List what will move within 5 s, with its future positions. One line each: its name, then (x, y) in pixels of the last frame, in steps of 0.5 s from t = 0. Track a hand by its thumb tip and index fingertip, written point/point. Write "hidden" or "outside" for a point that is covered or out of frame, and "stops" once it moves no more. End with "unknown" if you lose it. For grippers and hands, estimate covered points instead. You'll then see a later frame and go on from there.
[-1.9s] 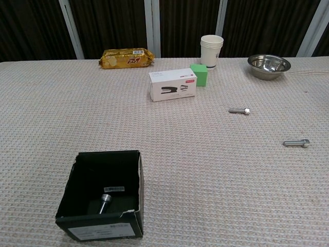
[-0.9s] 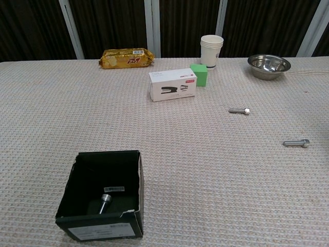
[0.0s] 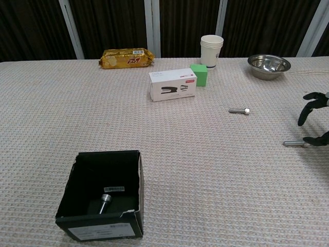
silver socket-head bolt: (297, 143) (297, 143) (297, 143) (296, 143) (294, 141) (295, 135) (304, 129) (312, 126) (320, 129) (318, 133) (319, 133)
five-fingered robot hand: (304, 139)/(300, 125) (298, 145)/(295, 132) (294, 148)/(294, 138) (291, 148)/(291, 140) (289, 144)/(288, 137) (292, 137)/(292, 130) (304, 130)/(305, 123) (313, 127)/(314, 120) (319, 130)/(321, 123) (320, 132)/(321, 126) (321, 134)/(319, 127)

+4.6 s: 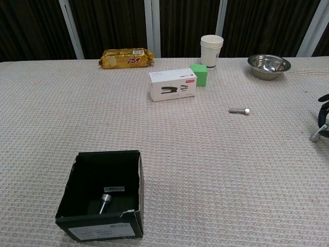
five-fingered robot hand: (320, 133)/(321, 127) (322, 134)/(319, 127) (302, 115)/(296, 100) (277, 100)/(270, 80) (244, 102)/(242, 86) (237, 109)/(237, 96) (234, 114)/(235, 104) (234, 115)/(236, 108) (233, 115)/(235, 108) (232, 114)/(235, 109) (230, 112)/(234, 107)

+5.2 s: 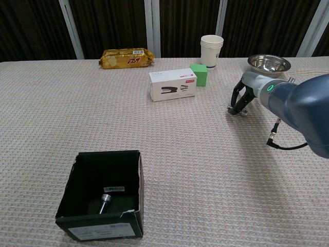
silver socket-head bolt: (238, 110) (237, 106) (240, 102) (242, 102) (244, 102) (244, 103) stops
five-fingered robot hand: (229, 111)/(233, 106) (232, 105)/(235, 100) (236, 101)/(240, 96) (238, 100)/(243, 95) (240, 99)/(245, 94) (241, 100)/(246, 95) (244, 100)/(248, 95) (246, 101)/(248, 96) (244, 100)/(244, 92) (282, 59)/(276, 46) outside

